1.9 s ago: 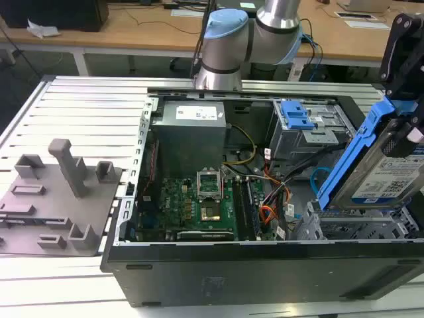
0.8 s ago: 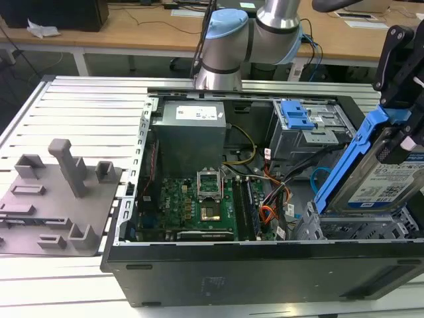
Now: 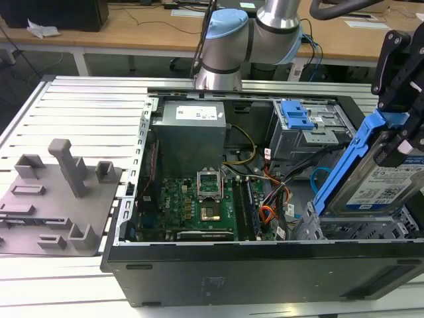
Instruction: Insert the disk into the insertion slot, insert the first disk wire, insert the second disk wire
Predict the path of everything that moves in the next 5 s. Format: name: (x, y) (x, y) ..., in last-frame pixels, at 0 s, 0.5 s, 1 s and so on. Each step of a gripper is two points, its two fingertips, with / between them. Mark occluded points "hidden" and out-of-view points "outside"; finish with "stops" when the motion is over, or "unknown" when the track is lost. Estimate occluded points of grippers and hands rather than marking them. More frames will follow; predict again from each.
gripper: (375, 139)/(388, 157) (374, 142)/(386, 159) (373, 143)/(385, 160) (371, 145)/(383, 162) (370, 147)/(382, 164) (368, 150)/(380, 167) (366, 152)/(377, 169) (374, 143)/(386, 161) stops

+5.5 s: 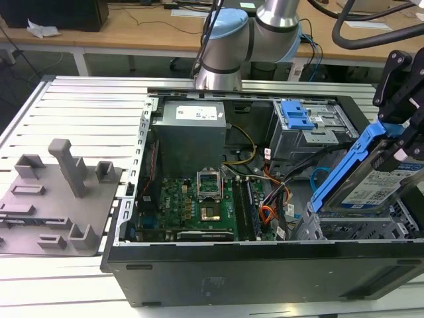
hard disk in blue caddy: (382, 169) (383, 170) (384, 170) (388, 167) (392, 166) (389, 168) (384, 170) (375, 181) (361, 201) (344, 228) (344, 228)
gripper: (372, 146)/(383, 162) (372, 147)/(383, 163) (376, 147)/(387, 164) (380, 142)/(392, 158) (385, 140)/(397, 157) (382, 143)/(394, 159) (373, 148)/(384, 164) (363, 158)/(373, 174) (359, 164)/(369, 180) (358, 162)/(370, 182) (360, 166)/(367, 178)

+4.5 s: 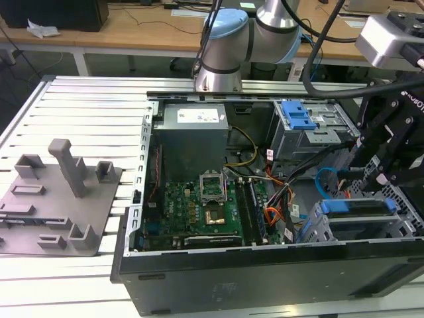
gripper: (358, 162)/(370, 182) (360, 166)/(367, 178) (363, 172)/(363, 173) (363, 172)/(363, 173) (374, 172)/(374, 173) (369, 179)/(369, 179) (364, 185)/(365, 185) (364, 185)/(365, 185) (364, 185)/(364, 185) (360, 178)/(369, 193) (376, 177)/(385, 192)

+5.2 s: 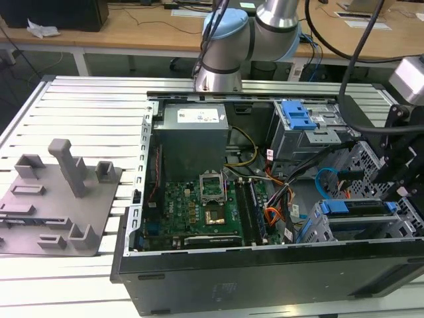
gripper: (379, 177)/(389, 192) (382, 175)/(391, 190) (382, 174)/(391, 189) (380, 172)/(389, 186) (378, 170)/(388, 184) (375, 165)/(384, 179) (371, 162)/(379, 176) (356, 160)/(363, 173) (352, 164)/(360, 177) (353, 166)/(358, 175) (355, 169)/(356, 172)

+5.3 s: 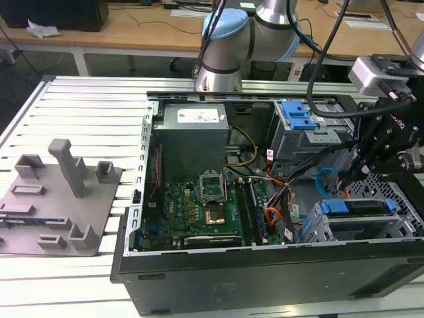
multicoloured power wire with black connector: (348, 180) (351, 183) (353, 185) (357, 190) (360, 193) stops
gripper: (355, 169)/(356, 172) (360, 169)/(361, 172) (364, 176)/(366, 180) (368, 183)/(370, 187) (372, 190)/(374, 193) stops

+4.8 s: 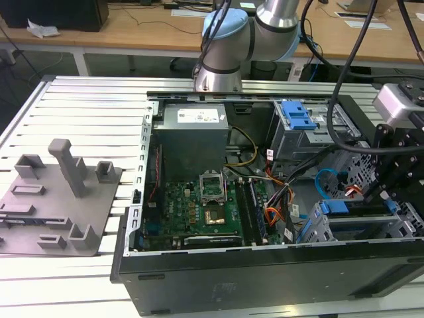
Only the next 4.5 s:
gripper: (372, 191)/(374, 194) (371, 193)/(373, 196) (370, 190)/(375, 198) (383, 176)/(385, 179) (380, 174)/(380, 174) (377, 174)/(377, 175) (377, 174)/(377, 175) (377, 174)/(377, 175) (372, 167)/(382, 182) (370, 163)/(379, 177)

